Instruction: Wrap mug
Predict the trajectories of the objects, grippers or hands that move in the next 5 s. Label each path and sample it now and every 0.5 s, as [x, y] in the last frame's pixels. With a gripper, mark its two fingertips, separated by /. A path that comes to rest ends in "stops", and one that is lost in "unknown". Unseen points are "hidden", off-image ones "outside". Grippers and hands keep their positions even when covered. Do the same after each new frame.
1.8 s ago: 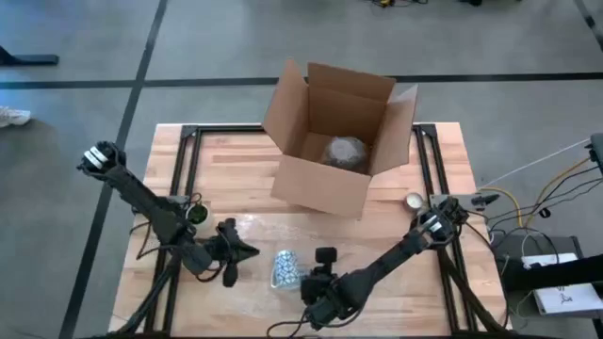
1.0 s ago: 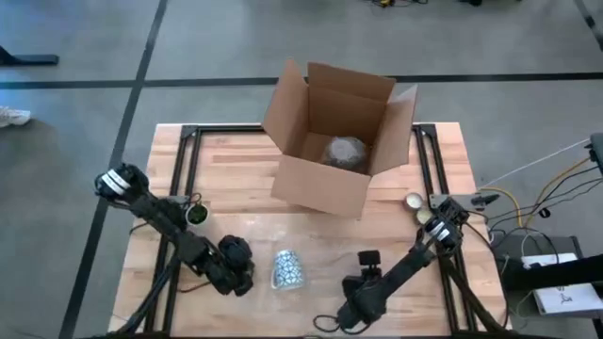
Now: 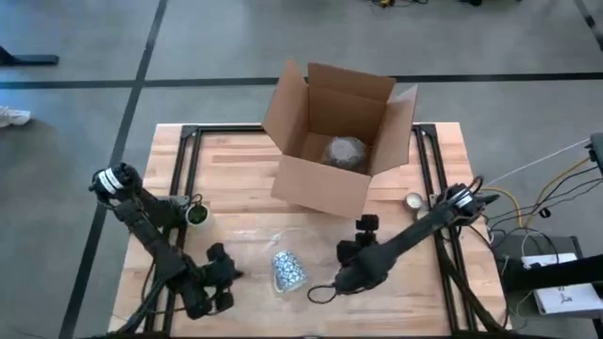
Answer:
blue patterned mug: [288, 272] [288, 272] [288, 272] [288, 272] [288, 272] [288, 272] [284, 273] [280, 276] [289, 278] [298, 267] [306, 257]
left gripper: [243, 273]/[243, 275] [241, 259]/[240, 264] [244, 245]/[241, 257] [244, 242]/[241, 255] [246, 241]/[243, 253] [248, 241]/[245, 251] [260, 247]/[258, 255] [267, 252]/[264, 258] [267, 252]/[264, 257] stops
right gripper: [341, 257]/[342, 250] [360, 255]/[359, 243] [370, 245]/[366, 231] [359, 247]/[357, 233] [345, 258]/[342, 245] [330, 270]/[327, 257] [304, 281]/[303, 268] [296, 280]/[295, 270] [304, 278]/[304, 272] [309, 274]/[311, 269] [315, 270]/[319, 265]

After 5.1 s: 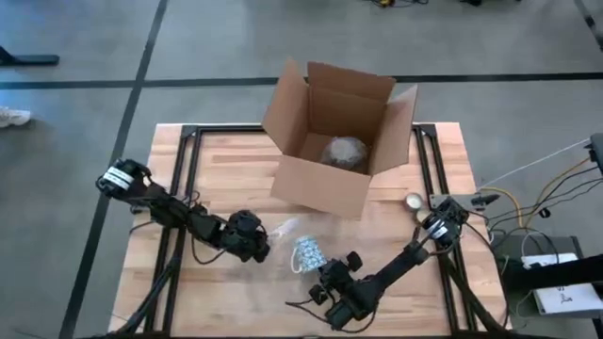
blue patterned mug: [308, 255] [299, 257] [297, 257] [297, 258] [295, 263] [293, 264] stops
left gripper: [268, 249]/[266, 252] [264, 251]/[263, 254] [258, 251]/[257, 253] [259, 253]/[258, 256] [259, 254]/[258, 257] [256, 248]/[254, 253] [263, 230]/[262, 238] [265, 220]/[264, 234] [262, 226]/[261, 237] [263, 239]/[262, 245] [268, 254]/[267, 258]
right gripper: [316, 269]/[320, 265] [315, 280]/[320, 271] [309, 264]/[313, 253] [297, 256]/[298, 244] [290, 258]/[290, 247] [309, 257]/[310, 246] [336, 246]/[334, 232] [341, 240]/[338, 226] [338, 241]/[336, 231] [330, 249]/[328, 239] [315, 259]/[313, 248]

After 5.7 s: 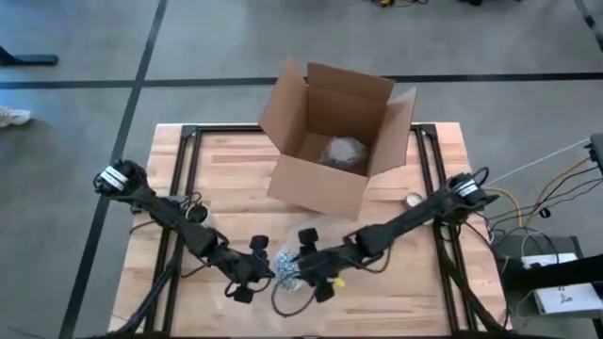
left gripper: [274, 274]/[274, 276] [276, 278]/[276, 280] [277, 281]/[277, 283] [276, 282]/[276, 284] [274, 282]/[274, 284] [268, 282]/[265, 290] [240, 255]/[233, 268] [239, 253]/[232, 264] [245, 258]/[240, 266] [251, 264]/[249, 268] [239, 255]/[235, 265]
right gripper: [295, 272]/[293, 260] [300, 278]/[300, 267] [304, 281]/[304, 272] [300, 280]/[300, 272] [293, 277]/[293, 271] [290, 279]/[290, 273] stops

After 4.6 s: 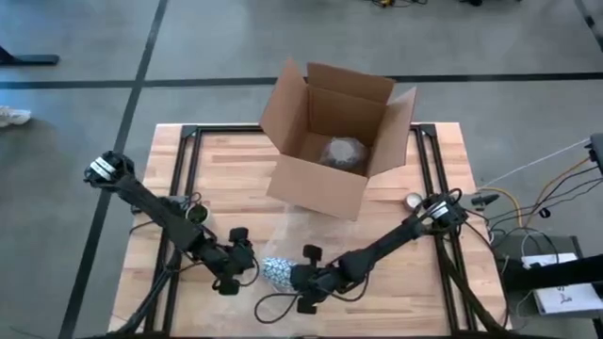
left gripper: [253, 265]/[251, 268] [236, 252]/[231, 264] [251, 264]/[250, 267] [258, 264]/[257, 266] [251, 257]/[249, 261] [233, 251]/[227, 262] [229, 250]/[223, 261] [228, 256]/[224, 264] [230, 261]/[227, 267] [239, 264]/[236, 269] [250, 268]/[248, 271]

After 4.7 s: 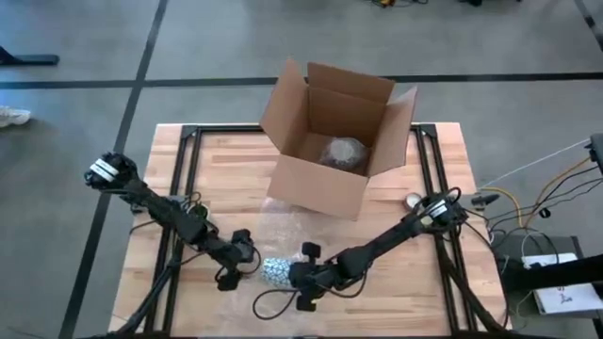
left gripper: [242, 266]/[240, 269] [256, 269]/[254, 273] [269, 273]/[268, 276] [275, 276]/[274, 278] stops
right gripper: [286, 277]/[286, 271] [287, 277]/[287, 272] [288, 278]/[288, 272] [289, 278]/[289, 272] [289, 278]/[290, 271] [290, 279]/[292, 270] [301, 275]/[303, 264] [315, 270]/[318, 258] [329, 265]/[332, 251] [329, 251]/[331, 239] [328, 240]/[329, 231]

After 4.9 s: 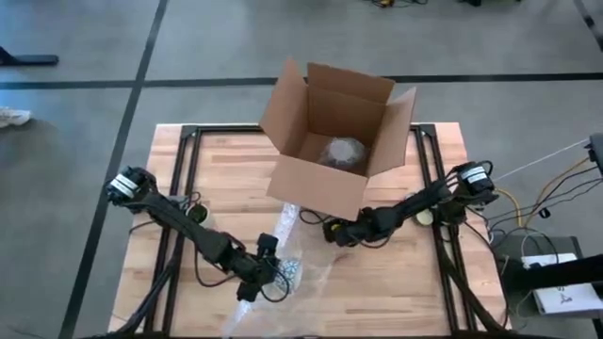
clear bubble wrap sheet: [289, 272] [289, 272] [286, 274] [286, 285] [291, 286] [284, 286] [282, 286] [282, 286] [285, 281] stops
right gripper: [329, 240]/[330, 229] [323, 244]/[323, 240] [316, 259]/[316, 257] [332, 293]/[332, 289] [337, 283]/[338, 276] [312, 279]/[315, 260] [305, 288]/[308, 268] [314, 278]/[315, 258] [318, 266]/[320, 256] [318, 257]/[320, 250] [332, 262]/[333, 254]

